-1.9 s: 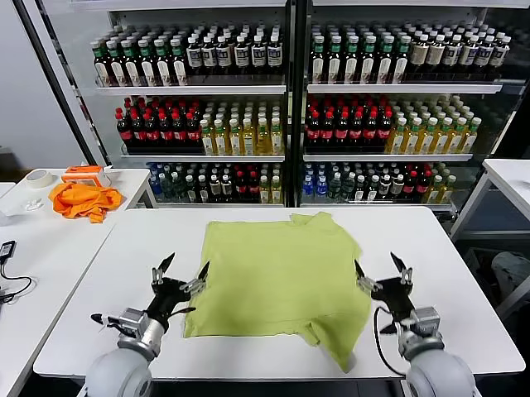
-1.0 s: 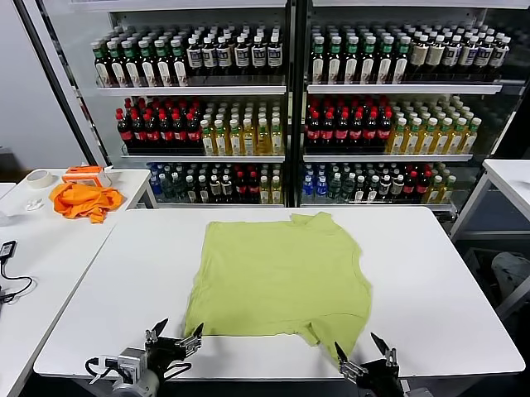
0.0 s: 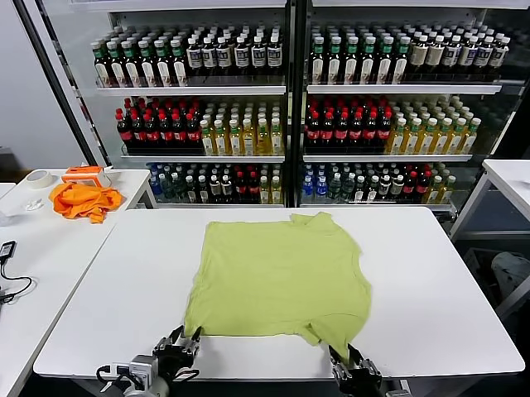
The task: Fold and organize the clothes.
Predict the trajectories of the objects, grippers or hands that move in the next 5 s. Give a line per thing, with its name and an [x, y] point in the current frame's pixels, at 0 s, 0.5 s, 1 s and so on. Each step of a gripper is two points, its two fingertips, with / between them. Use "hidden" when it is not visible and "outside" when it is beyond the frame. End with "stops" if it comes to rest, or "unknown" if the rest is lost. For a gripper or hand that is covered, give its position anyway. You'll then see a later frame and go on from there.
light green T-shirt: [281, 281] [280, 283] [280, 287] [282, 298] [284, 295] [284, 290] [284, 285] stops
robot's left gripper: [182, 329]/[197, 330] [191, 331]/[193, 331] [186, 335]/[188, 336] [180, 354]/[182, 355] [182, 332]/[184, 332] [191, 303]/[192, 303] [196, 293]/[197, 293] [197, 286]/[199, 287] [180, 282]/[198, 285] [178, 298]/[206, 302] [182, 308]/[202, 311]
robot's right gripper: [346, 349]/[334, 350] [343, 346]/[341, 347] [357, 350]/[355, 350] [361, 359]/[358, 360] [358, 337]/[356, 337] [353, 314]/[351, 315] [351, 302]/[349, 302] [349, 298]/[342, 299] [372, 300]/[347, 301] [381, 310]/[349, 310] [366, 314]/[350, 314]

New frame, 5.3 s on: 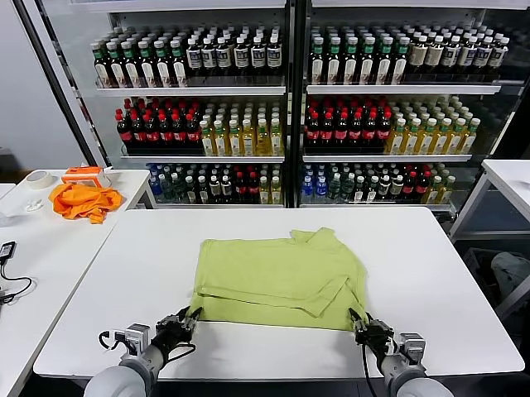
light green T-shirt: [282, 283] [281, 289] [280, 303] [279, 311] stops
robot's left gripper: [190, 313]/[199, 314] [194, 318]/[195, 318] [187, 332]/[189, 333] [181, 340]/[188, 343] [169, 318]/[196, 328] [168, 280]/[198, 289] [175, 258]/[203, 265] [185, 256]/[211, 262] [182, 260]/[208, 264] [191, 264]/[204, 266] [199, 263]/[201, 264]
robot's right gripper: [358, 314]/[352, 314] [359, 320]/[356, 320] [364, 339]/[361, 339] [375, 342]/[362, 344] [399, 313]/[364, 318] [381, 270]/[348, 273] [358, 251]/[328, 253] [347, 249]/[320, 250] [344, 250]/[317, 250] [335, 251]/[322, 251] [329, 248]/[327, 248]

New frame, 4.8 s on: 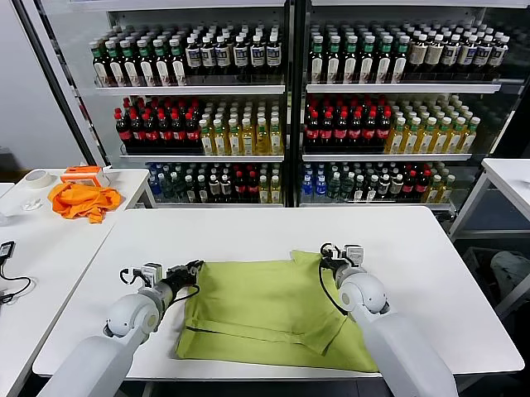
light green T-shirt: [281, 313] [280, 313] [278, 314] [278, 321] [278, 325] [279, 327] [280, 328] [281, 328] [281, 328] [281, 328] [263, 326]
robot's left gripper: [197, 265]/[201, 265] [196, 260]/[197, 260] [193, 262]/[195, 263] [196, 278]/[198, 278] [199, 293]/[200, 293] [198, 300]/[199, 301] [196, 301]/[198, 302] [193, 301]/[201, 302] [183, 305]/[209, 306] [180, 313]/[207, 311] [196, 316]/[206, 315]
robot's right gripper: [330, 251]/[326, 251] [329, 244]/[327, 244] [341, 256]/[339, 256] [347, 274]/[345, 275] [348, 289]/[345, 289] [348, 297]/[346, 298] [351, 304]/[349, 304] [359, 301]/[345, 304] [387, 297]/[354, 302] [395, 299]/[360, 303] [398, 302]/[363, 306]

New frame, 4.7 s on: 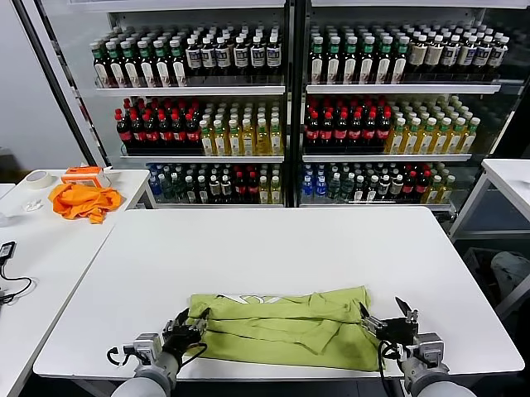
light green T-shirt: [281, 328] [252, 324] [223, 320] [203, 317] [218, 319] [230, 319] stops
robot's left gripper: [187, 314]/[207, 313] [199, 315]/[202, 314] [159, 298]/[162, 298] [114, 276]/[117, 276] [174, 273]/[176, 273] [215, 281]/[218, 282] [241, 290]/[243, 290] [238, 281]/[256, 282] [177, 300]/[207, 303] [182, 306]/[202, 306] [192, 308]/[195, 308]
robot's right gripper: [397, 300]/[362, 304] [399, 301]/[364, 305] [407, 300]/[371, 303] [412, 299]/[376, 302] [413, 298]/[377, 302] [414, 297]/[377, 301] [416, 292]/[378, 295] [412, 286]/[375, 290] stops

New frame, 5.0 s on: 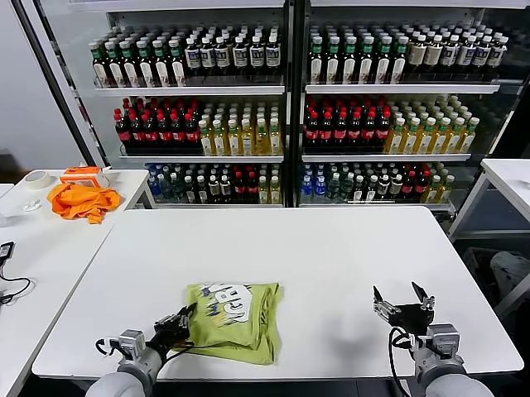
light green T-shirt: [230, 322] [145, 304] [153, 298] [200, 304] [234, 311] [238, 313] [238, 313] [238, 312] [241, 308] [255, 300] [269, 292]
robot's left gripper: [192, 308]/[195, 308] [122, 278]/[124, 278] [147, 277]/[149, 277] [229, 278]/[231, 278] [248, 267]/[261, 266] [196, 252]/[226, 252] [171, 258]/[203, 259] [169, 263]/[202, 265] stops
robot's right gripper: [414, 284]/[376, 287] [415, 279]/[378, 282] [415, 280]/[378, 283] [418, 281]/[381, 283] [418, 279]/[381, 282] [376, 285]/[342, 288] [307, 295]/[277, 301] [286, 291]/[265, 295] [275, 284]/[272, 285] [289, 264]/[287, 264] [302, 255]/[299, 256]

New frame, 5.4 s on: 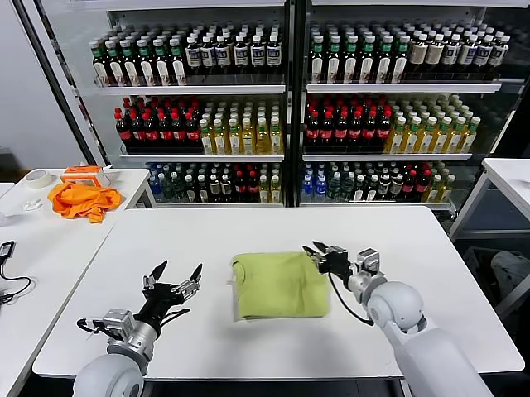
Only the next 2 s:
robot's left gripper: [166, 263]/[199, 266] [170, 253]/[202, 258] [168, 242]/[201, 250] [167, 238]/[201, 247] [170, 231]/[203, 240]
robot's right gripper: [309, 246]/[302, 248] [356, 230]/[331, 238] [382, 230]/[351, 237] [392, 228]/[359, 235] [402, 227]/[368, 235]

